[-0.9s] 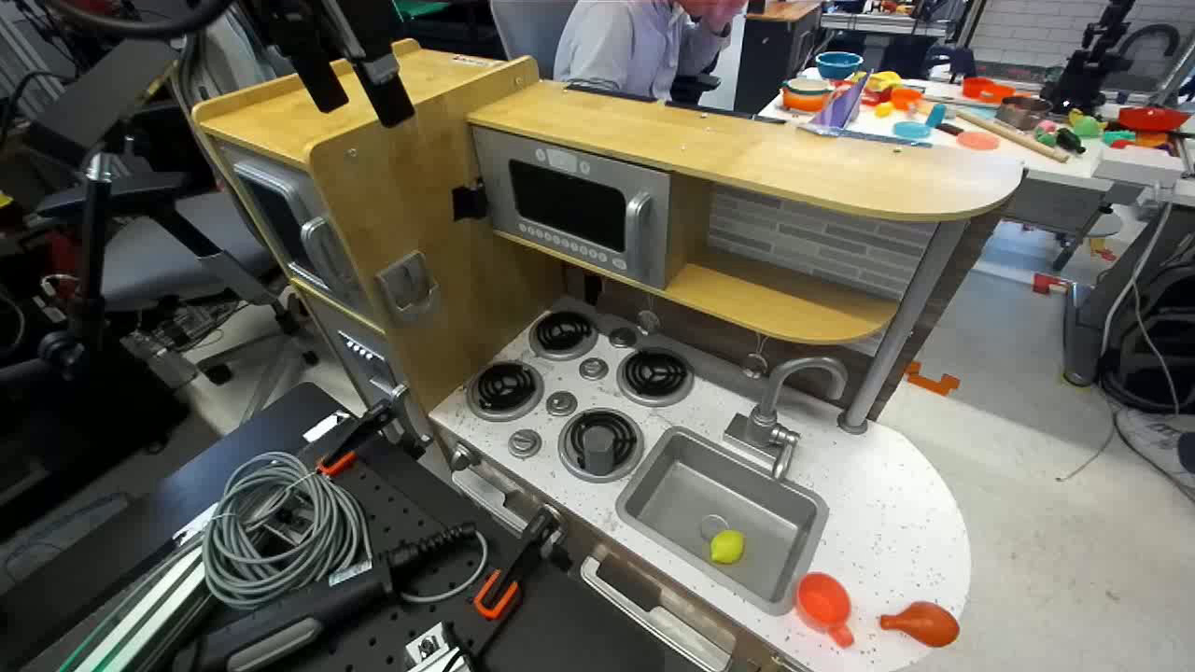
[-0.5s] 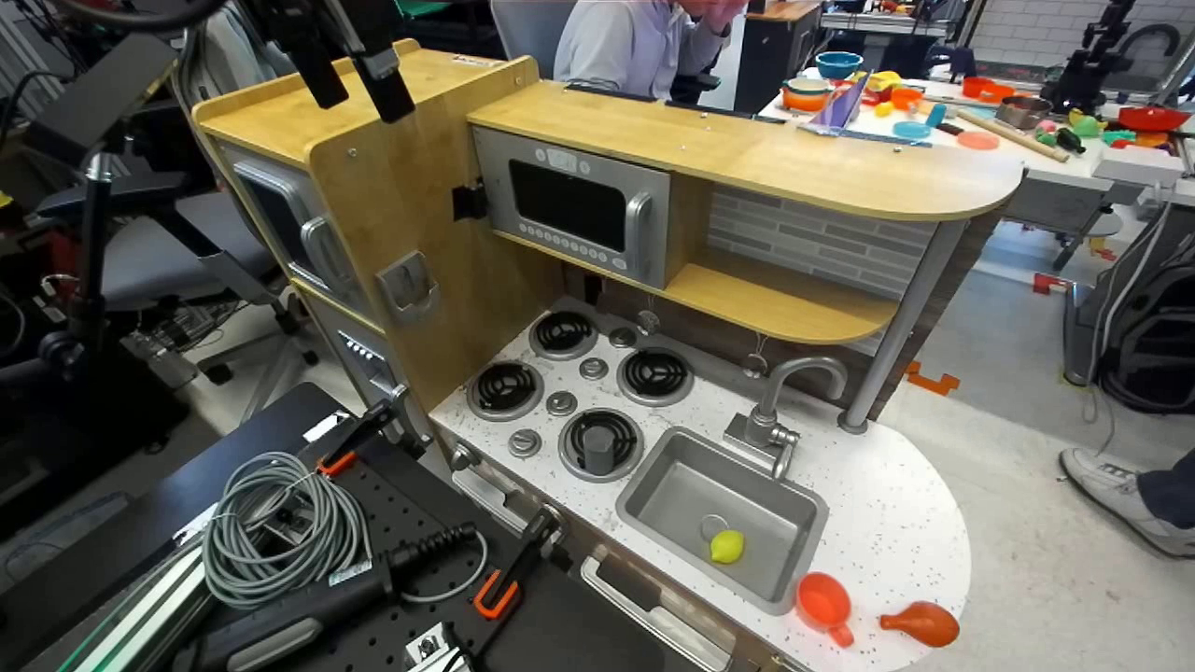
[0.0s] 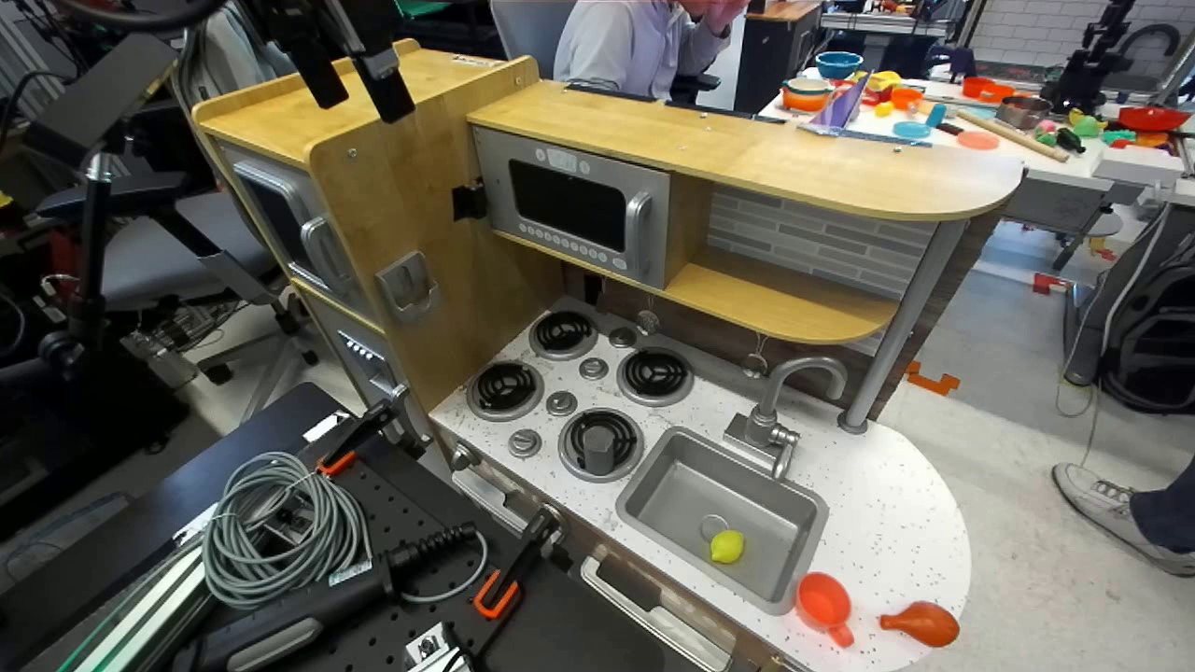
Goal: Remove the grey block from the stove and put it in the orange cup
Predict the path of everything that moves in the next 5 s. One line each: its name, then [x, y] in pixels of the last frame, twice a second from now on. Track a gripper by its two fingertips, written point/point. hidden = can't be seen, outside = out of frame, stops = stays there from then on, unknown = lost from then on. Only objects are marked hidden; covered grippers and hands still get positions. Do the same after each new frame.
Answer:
grey cylindrical block: [597, 448] [597, 448] [597, 448] [597, 448] [597, 448] [597, 448] [597, 448] [597, 448] [593, 446] [591, 443] [655, 455]
gripper: [396, 117]/[338, 104] [396, 117]/[338, 104] [395, 122]/[337, 108] [476, 231]/[414, 201] [586, 380]/[523, 341] [642, 439]/[580, 404] [619, 470]/[566, 439] [623, 475]/[570, 449] [627, 470]/[574, 446] [599, 458]/[568, 445] [601, 443]/[579, 434]

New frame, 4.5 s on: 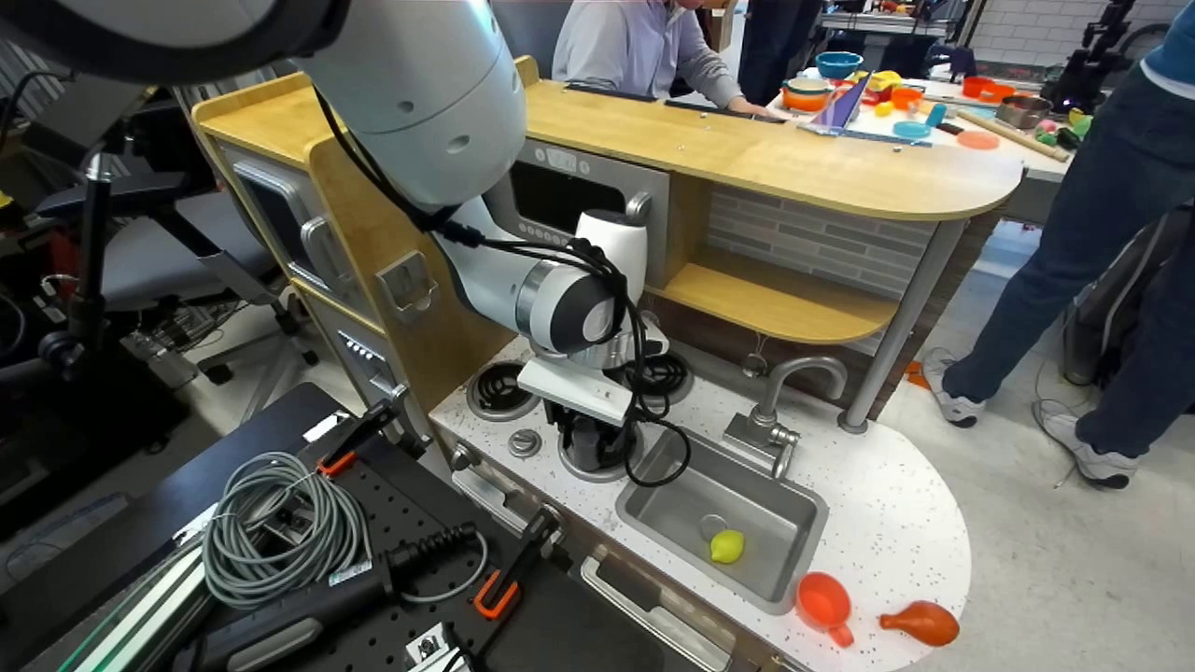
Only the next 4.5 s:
grey cylindrical block: [586, 442] [651, 454] [715, 467] [778, 483] [823, 553] [829, 579] [827, 590] stops
gripper: [602, 458]/[569, 445] [599, 444]/[577, 436] [687, 439]/[662, 427] [793, 499]/[765, 478] [836, 572]/[810, 543] [838, 597]/[816, 568] [834, 607]/[814, 577] [834, 606]/[802, 559] [851, 596]/[798, 523] [796, 541]/[735, 471]

